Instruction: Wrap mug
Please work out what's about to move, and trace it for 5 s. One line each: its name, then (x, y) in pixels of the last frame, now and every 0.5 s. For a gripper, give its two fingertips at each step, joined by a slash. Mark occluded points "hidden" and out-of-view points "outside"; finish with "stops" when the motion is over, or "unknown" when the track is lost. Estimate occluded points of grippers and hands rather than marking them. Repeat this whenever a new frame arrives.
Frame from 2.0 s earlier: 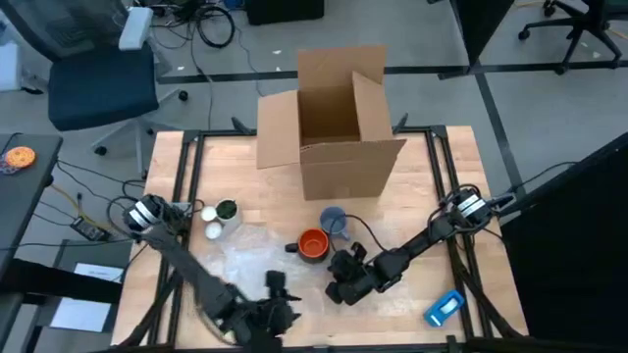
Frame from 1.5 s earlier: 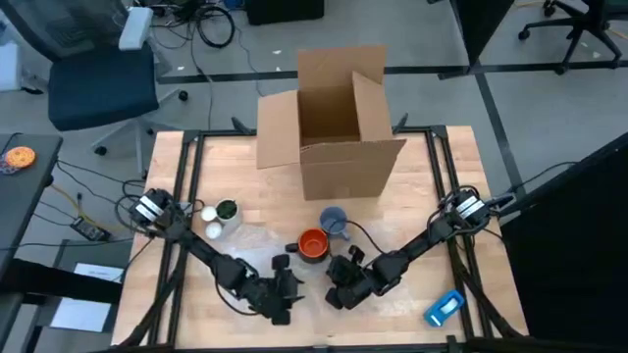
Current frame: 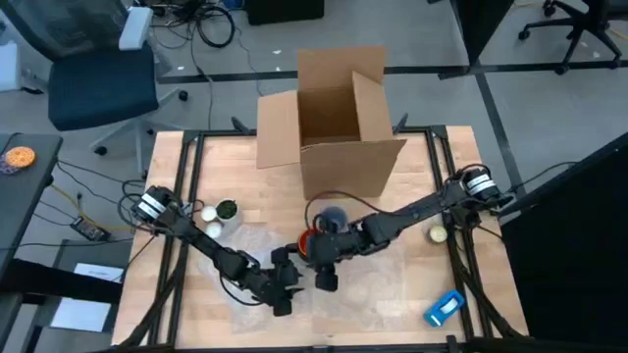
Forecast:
black mug with red interior: (312, 246) (312, 246) (312, 246) (312, 246) (309, 243) (311, 246) (327, 260) (337, 245) (340, 254) (344, 264) (348, 251)
left gripper: (302, 276)/(303, 289) (301, 276)/(302, 289) (301, 276)/(302, 289) (300, 276)/(302, 289) (300, 278)/(302, 291) (299, 283)/(301, 296) (298, 290)/(300, 304) (299, 285)/(301, 297) (299, 278)/(300, 286) (298, 272)/(299, 276) (302, 258)/(303, 260)
right gripper: (305, 267)/(303, 258) (307, 257)/(306, 244) (314, 256)/(309, 246) (318, 259)/(313, 250) (316, 256)/(313, 250) (318, 258)/(317, 254) (333, 273)/(332, 269) (340, 259)/(339, 255) (345, 268)/(344, 264) (349, 278)/(348, 274) (352, 264)/(351, 261)

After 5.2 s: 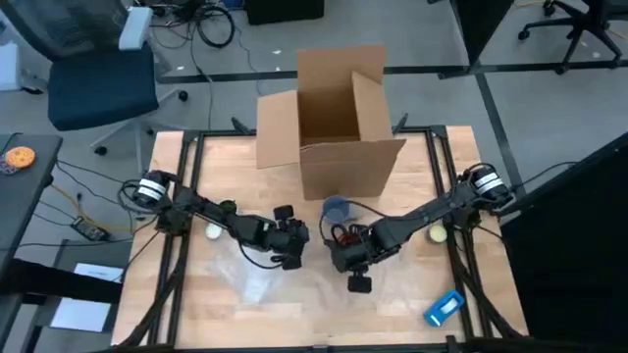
black mug with red interior: (349, 243) (337, 255) (332, 266) stops
left gripper: (304, 251)/(304, 254) (284, 252)/(284, 256) (244, 260)/(245, 267) (216, 271)/(219, 280) (217, 271)/(220, 281) (229, 269)/(231, 277) (242, 270)/(242, 273) (247, 269)/(247, 272) (252, 263)/(252, 272) (259, 263)/(259, 272) (268, 269)/(268, 272)
right gripper: (352, 257)/(351, 253) (343, 269)/(342, 265) (339, 278)/(338, 274) (337, 280)/(336, 273) (336, 282)/(334, 270) (336, 283)/(333, 270) (335, 283)/(332, 269) (332, 281)/(331, 266) stops

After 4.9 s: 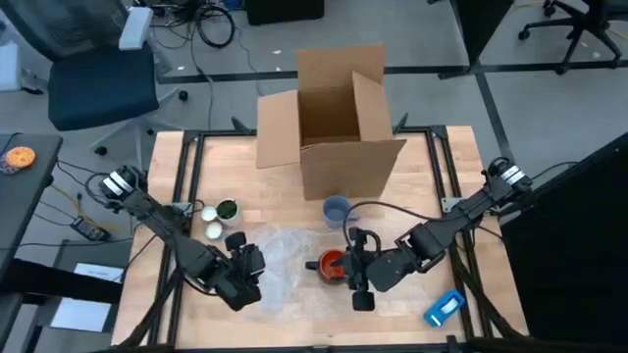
clear bubble wrap sheet: (271, 265) (278, 264) (292, 262) (308, 262) (321, 263) (330, 263) stops
left gripper: (264, 270)/(264, 273) (293, 258)/(293, 261) (320, 248)/(320, 251) (334, 245)/(334, 248) (343, 242)/(343, 245) (350, 239)/(350, 242) (350, 243)/(350, 246) (347, 254)/(347, 257) (346, 258)/(346, 261) (346, 266)/(346, 269) (344, 272)/(344, 275)
right gripper: (331, 279)/(330, 264) (331, 279)/(330, 264) (332, 282)/(330, 268) (340, 293)/(338, 281) (342, 293)/(340, 281) (338, 283)/(336, 270) (331, 272)/(331, 259) (331, 272)/(331, 258) (332, 274)/(331, 260) (337, 269)/(339, 256) (339, 262)/(343, 250)

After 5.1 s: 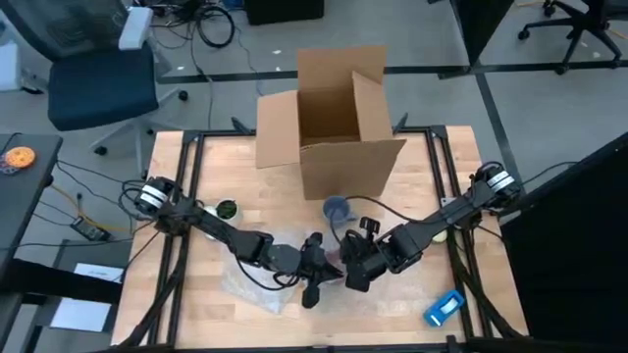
left gripper: (343, 274)/(343, 277) (344, 273)/(344, 276) (345, 273)/(345, 276) (346, 272)/(346, 275) (346, 272)/(346, 275) (346, 272)/(346, 275) (343, 277)/(343, 286) (341, 281)/(341, 293) stops
right gripper: (339, 261)/(343, 249) (337, 262)/(340, 253) (335, 262)/(337, 256) (339, 262)/(339, 258) (338, 272)/(338, 252) (329, 266)/(329, 262) (330, 255)/(331, 251) (339, 246)/(340, 243) (346, 240)/(348, 237) (331, 242)/(333, 239) (338, 248)/(340, 245)

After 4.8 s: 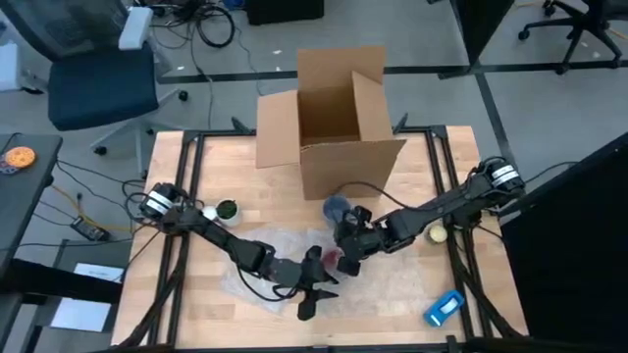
left gripper: (339, 283)/(339, 295) (339, 283)/(339, 295) (339, 283)/(339, 295) (339, 283)/(339, 295) (340, 278)/(340, 291) (342, 270)/(342, 284) (342, 267)/(342, 282) (341, 267)/(341, 281) (335, 276)/(334, 291) (332, 277)/(330, 293) (337, 272)/(337, 288)
right gripper: (336, 247)/(338, 244) (341, 250)/(342, 247) (351, 254)/(352, 251) (343, 258)/(344, 255) (336, 261)/(337, 258) stops

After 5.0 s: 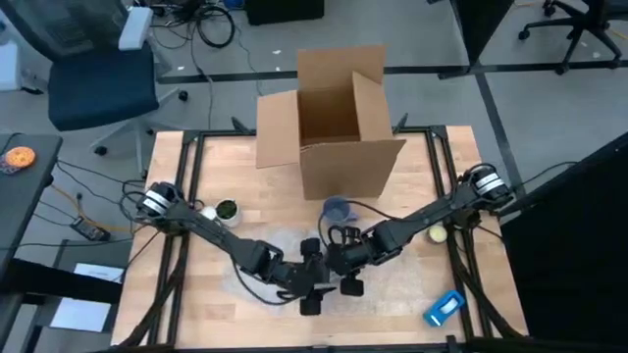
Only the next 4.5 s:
left gripper: (337, 272)/(337, 288) (338, 263)/(338, 280) (338, 264)/(338, 281) (338, 265)/(338, 282) (323, 264)/(323, 283) (293, 266)/(293, 286) (282, 273)/(283, 295) (280, 267)/(283, 285) (285, 265)/(286, 280) (296, 265)/(296, 280)

